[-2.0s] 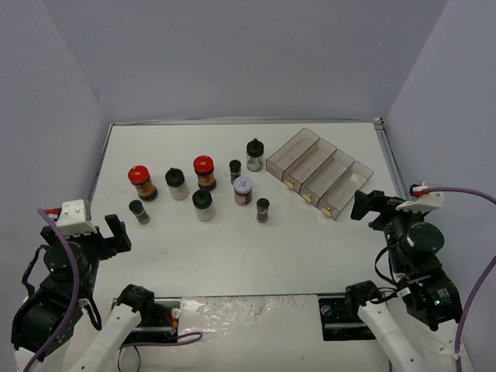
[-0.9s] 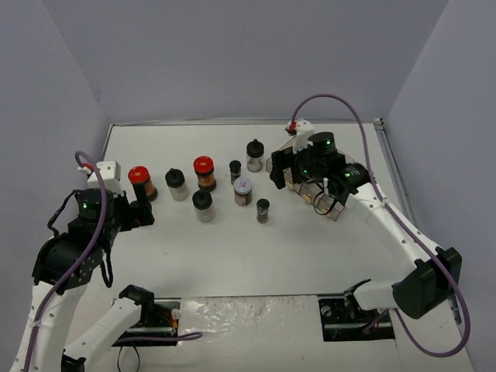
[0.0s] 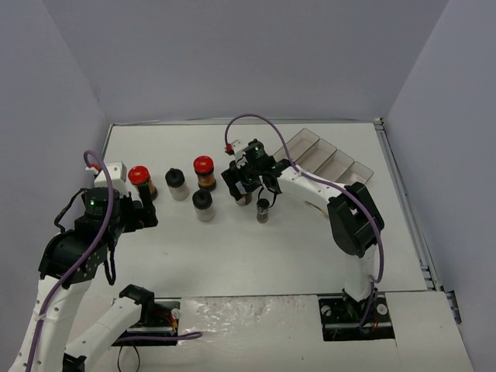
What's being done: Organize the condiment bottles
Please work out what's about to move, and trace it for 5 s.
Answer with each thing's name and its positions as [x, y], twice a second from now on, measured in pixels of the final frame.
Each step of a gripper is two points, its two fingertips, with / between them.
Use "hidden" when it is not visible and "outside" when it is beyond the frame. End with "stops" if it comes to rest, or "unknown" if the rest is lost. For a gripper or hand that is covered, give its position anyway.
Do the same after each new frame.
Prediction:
white-lidded sauce jar: [243, 191] [243, 191] [243, 191] [261, 176] [297, 148] [297, 145] [294, 144] [292, 152] stops
small black-capped spice bottle: [263, 210] [263, 210] [263, 210] [263, 210] [263, 210] [263, 210] [263, 210] [263, 210] [263, 210] [263, 210] [270, 198]
robot's left gripper: [121, 212]/[154, 208] [120, 218]/[153, 213] [119, 222]/[151, 217] [119, 222]/[152, 217] [125, 218]/[157, 213] [124, 218]/[157, 214] [123, 222]/[155, 217] [121, 225]/[153, 220] [122, 226]/[154, 221] [127, 215]/[159, 211] [126, 215]/[158, 211]
robot's right gripper: [230, 194]/[248, 180] [229, 192]/[245, 179] [234, 195]/[246, 186] [243, 191]/[255, 183] [294, 136]/[310, 134] [289, 142]/[303, 140] [286, 141]/[299, 138] [284, 152]/[297, 149] [282, 142]/[305, 135] [259, 193]/[280, 178] [256, 210]/[273, 198]

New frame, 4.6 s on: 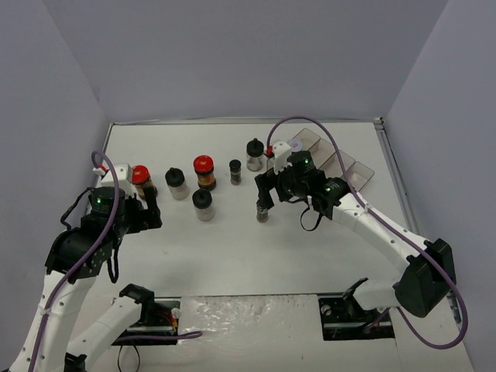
small black-capped spice bottle: [263, 210] [272, 196] [280, 182] [309, 154] [324, 146] stops
robot's left gripper: [127, 215]/[159, 211] [126, 215]/[158, 212] [125, 215]/[158, 212] [125, 215]/[157, 212] [123, 217]/[156, 214] [121, 222]/[154, 218] [119, 224]/[152, 219] [120, 223]/[152, 219] [117, 226]/[150, 222] [113, 236]/[146, 231] [113, 236]/[146, 231]
robot's right gripper: [260, 197]/[280, 182] [256, 211]/[272, 199] [259, 207]/[266, 201] [307, 144]/[317, 144] [320, 143]/[329, 144] [320, 142]/[328, 143] [314, 142]/[333, 144] [270, 132]/[293, 123] [227, 173]/[244, 160] [225, 175]/[240, 164] [228, 168]/[235, 163]

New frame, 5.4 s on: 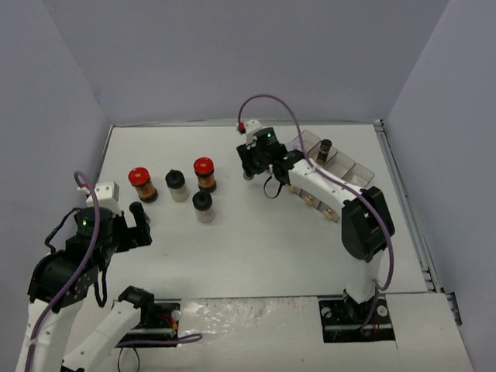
small black-capped spice bottle: [248, 167] [312, 146] [311, 159] stops
small black-capped spice bottle: [139, 212] [139, 212] [139, 212] [139, 212] [139, 212] [139, 212] [139, 212] [139, 212] [142, 211] [170, 212] [233, 219]
robot's left gripper: [116, 230]/[149, 225] [123, 227]/[155, 221] [124, 231]/[156, 223] [126, 232]/[156, 222] [127, 226]/[157, 215] [120, 215]/[148, 204] [124, 212]/[149, 203] [129, 209]/[149, 202] [136, 209]/[145, 206] [167, 213]/[177, 212] [229, 213]/[239, 214]
robot's right gripper: [244, 165]/[252, 161] [306, 143]/[316, 142] [307, 155]/[316, 154] [304, 157]/[317, 156] [301, 143]/[325, 143] [304, 152]/[332, 146] [302, 166]/[329, 158] [301, 169]/[328, 160] stops

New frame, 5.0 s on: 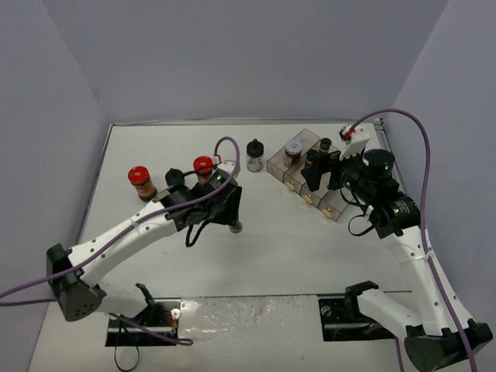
small black-capped spice bottle: [233, 219] [255, 199] [256, 198] [257, 198] [257, 198] [257, 198] [257, 198] [266, 184] [298, 160] [302, 165] [301, 172]
robot's left gripper: [226, 214]/[236, 216] [253, 195]/[262, 198] [256, 194]/[265, 197] [247, 193]/[271, 201] [188, 168]/[219, 171] [117, 224]/[151, 219] [122, 230]/[154, 225] [124, 226]/[156, 222] stops
robot's right gripper: [302, 172]/[329, 163] [307, 174]/[335, 165] [310, 182]/[337, 173] [309, 182]/[336, 173] [286, 181]/[310, 170] [246, 204]/[267, 189] [246, 200]/[261, 191] [255, 190]/[263, 186] [294, 151]/[303, 150] [297, 162]/[306, 162] [297, 167]/[307, 167]

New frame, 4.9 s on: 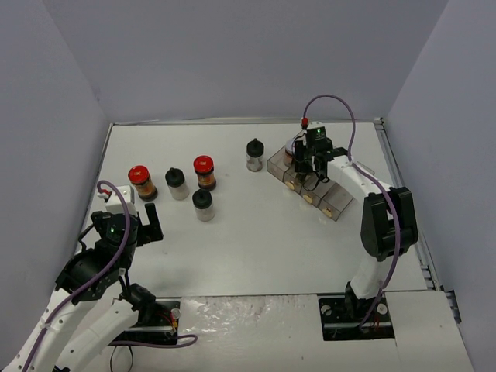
clear shaker with black spout lid: [203, 205] [203, 205] [203, 205] [203, 205] [203, 205] [204, 206] [233, 198] [279, 168] [316, 160] [343, 154] [343, 153]
robot's left gripper: [124, 225]/[156, 220] [124, 225]/[156, 220] [123, 224]/[156, 219] [119, 222]/[152, 216] [118, 224]/[151, 218] [119, 224]/[152, 218] [126, 220]/[159, 215] [136, 212]/[168, 209] [137, 212]/[169, 209] [138, 216]/[169, 212] [137, 218]/[168, 214]
robot's right gripper: [297, 167]/[306, 166] [291, 169]/[311, 167] [232, 178]/[253, 162] [195, 207]/[209, 186] [190, 209]/[203, 190] [193, 205]/[201, 193] [214, 206]/[225, 195] [280, 156]/[296, 153] [339, 145]/[355, 149] [338, 147]/[353, 151] [340, 142]/[355, 145]

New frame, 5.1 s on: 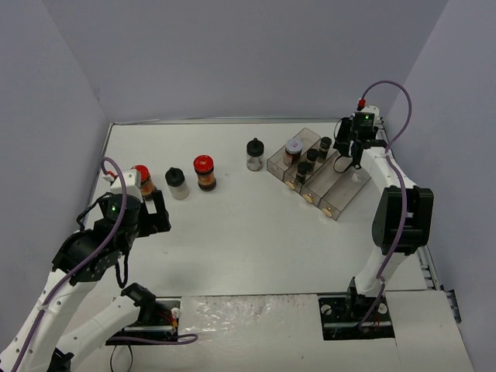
clear shaker with black spout lid: [255, 155] [255, 155] [255, 155] [255, 155] [255, 155] [256, 154] [259, 149] [285, 147] [326, 164] [326, 165] [325, 169]
robot's left gripper: [136, 218]/[168, 214] [134, 221]/[166, 216] [135, 222]/[166, 217] [135, 222]/[167, 218] [133, 224]/[165, 220] [131, 224]/[163, 220] [131, 224]/[163, 219] [142, 216]/[173, 212] [146, 214]/[177, 211] [142, 217]/[173, 214] [139, 221]/[170, 218]
robot's right gripper: [340, 143]/[355, 147] [336, 151]/[350, 154] [332, 147]/[357, 151] [267, 127]/[292, 117] [244, 153]/[263, 141] [240, 154]/[257, 143] [245, 154]/[256, 147] [292, 126]/[309, 123] [323, 157]/[340, 159] [324, 159]/[340, 162] [322, 164]/[337, 166]

